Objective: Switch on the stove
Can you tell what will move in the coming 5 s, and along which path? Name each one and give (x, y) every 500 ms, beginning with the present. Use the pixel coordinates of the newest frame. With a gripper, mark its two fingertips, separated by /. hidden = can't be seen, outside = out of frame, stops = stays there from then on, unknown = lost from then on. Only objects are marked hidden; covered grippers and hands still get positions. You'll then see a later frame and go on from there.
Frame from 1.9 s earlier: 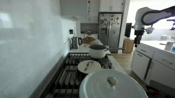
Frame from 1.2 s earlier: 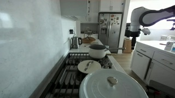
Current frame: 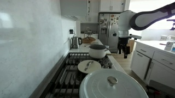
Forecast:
gripper: (120, 54)/(125, 58) (114, 59)/(120, 63) (111, 60)/(116, 66) (111, 62)/(115, 68) (110, 67)/(114, 73) (108, 69)/(112, 77) (108, 70)/(111, 77) (108, 71)/(110, 77) (109, 72)/(111, 77) (110, 75)/(111, 77) (110, 75)/(111, 77)

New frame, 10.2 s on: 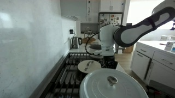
gripper: (110, 76)/(112, 75) (110, 76)/(111, 75) (110, 76)/(110, 74) (108, 73)/(107, 65) (108, 71)/(107, 63) (106, 61)/(107, 55) (98, 52)/(103, 50) (90, 44)/(98, 44) (89, 42)/(98, 43) stops

